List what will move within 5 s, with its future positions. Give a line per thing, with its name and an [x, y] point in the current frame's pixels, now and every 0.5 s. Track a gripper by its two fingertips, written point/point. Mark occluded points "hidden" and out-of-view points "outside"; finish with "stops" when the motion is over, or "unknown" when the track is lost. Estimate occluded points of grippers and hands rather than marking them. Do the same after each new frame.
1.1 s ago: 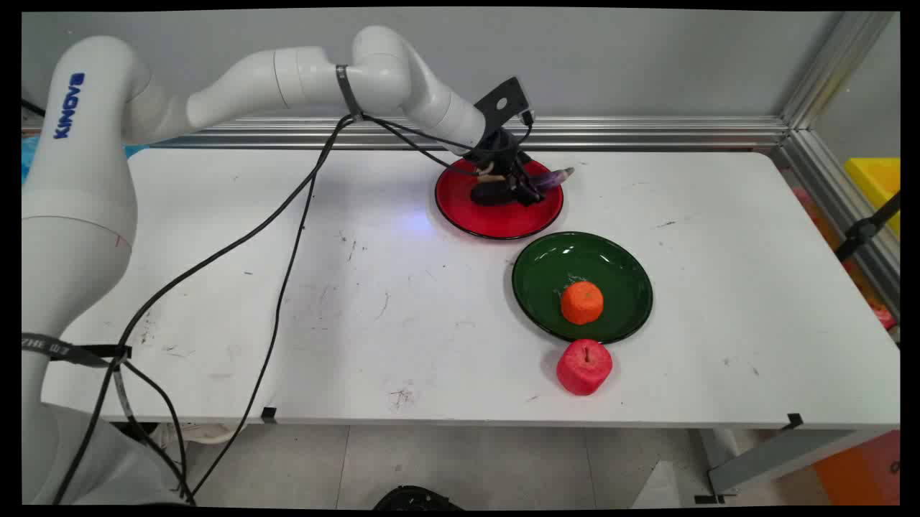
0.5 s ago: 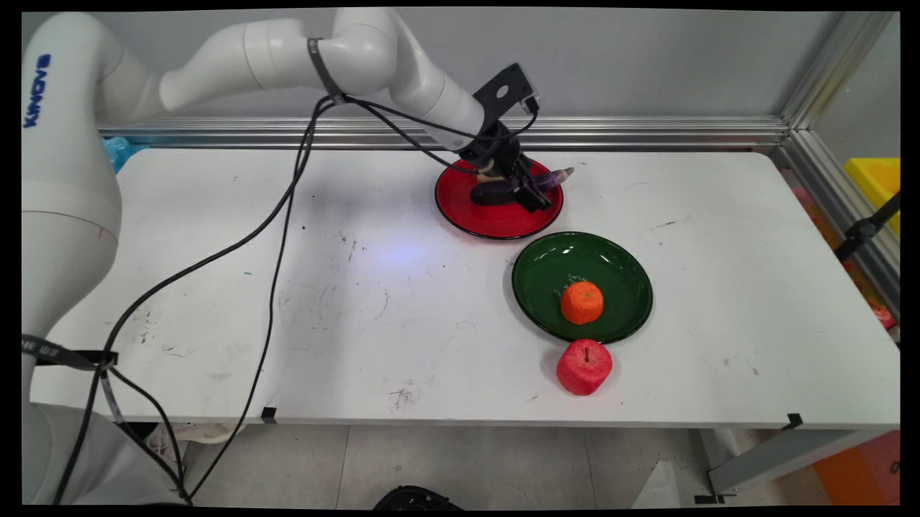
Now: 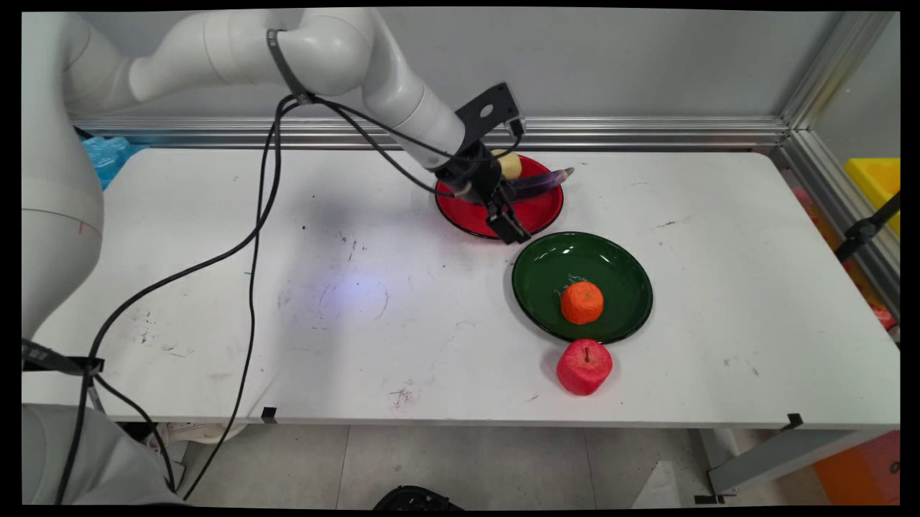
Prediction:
orange tangerine: [582, 303] [582, 303] [582, 303] [582, 303] [582, 303] [582, 303] [582, 303] [587, 303] [583, 286] [560, 256] [530, 226]
black robot gripper: [517, 241]/[512, 208] [529, 261]/[528, 230] [566, 280]/[562, 248] [580, 300]/[579, 268] [585, 316]/[582, 283] [587, 322]/[582, 289] [588, 323]/[581, 289] [593, 322]/[585, 291] [588, 304]/[581, 273] [566, 271]/[559, 243] [535, 240]/[528, 213]

